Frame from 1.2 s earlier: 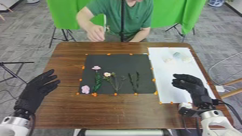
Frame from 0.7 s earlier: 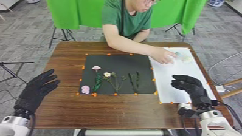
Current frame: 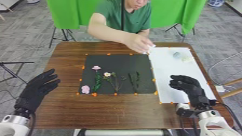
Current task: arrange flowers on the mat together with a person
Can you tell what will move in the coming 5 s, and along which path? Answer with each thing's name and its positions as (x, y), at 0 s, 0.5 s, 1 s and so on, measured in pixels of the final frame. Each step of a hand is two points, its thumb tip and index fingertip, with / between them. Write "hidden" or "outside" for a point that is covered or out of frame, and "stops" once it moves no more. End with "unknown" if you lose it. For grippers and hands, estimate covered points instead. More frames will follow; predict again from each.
white flower with yellow centre: (150, 48) (120, 73) stops
cream white flower: (186, 59) (186, 59) (186, 59) (186, 59) (186, 59) (186, 59) (186, 59) (185, 59) (184, 59) (160, 59) (138, 62)
right robot hand: (171, 87)/(169, 85) (169, 87)/(168, 85) (169, 86)/(168, 83) (168, 84)/(166, 80) (169, 78)/(167, 70) (176, 68)/(173, 53) (179, 66)/(178, 54) (183, 64)/(182, 55) (186, 62)/(186, 56) (164, 61)/(163, 55) (143, 63)/(140, 57)
human hand on the left: (153, 45)/(150, 50) (124, 71)/(126, 75) (109, 40)/(105, 44) outside outside outside outside outside outside outside outside

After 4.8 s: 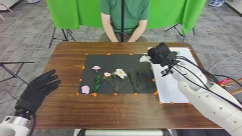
cream white flower: (145, 59) (134, 67) (133, 66) stops
blue flower: (177, 54) (177, 54) (177, 54) (177, 54) (177, 54) (177, 54) (177, 54) (177, 54) (161, 66) (147, 75) (143, 79)
left robot hand: (58, 86)/(61, 81) (59, 86)/(61, 81) (59, 85)/(61, 81) (58, 86)/(61, 81) (57, 86)/(60, 81) (58, 85)/(60, 81) (59, 85)/(61, 80) (61, 85)/(63, 80) (62, 84)/(64, 79) stops
right robot hand: (150, 60)/(149, 54) (139, 67)/(136, 61) (138, 67)/(136, 60) (142, 65)/(139, 57) (146, 62)/(143, 53) (158, 73)/(157, 66) (171, 83)/(171, 78) (171, 85)/(172, 80) stops
human hand on the left: outside outside outside outside outside outside outside (178, 43)/(180, 47) (163, 59)/(164, 63) (151, 71)/(151, 75) (154, 59)/(153, 63)

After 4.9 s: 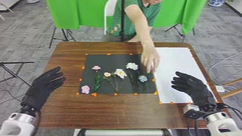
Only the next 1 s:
human hand on the left: (155, 68)/(154, 72) (150, 25)/(152, 28) (140, 25)/(143, 28)

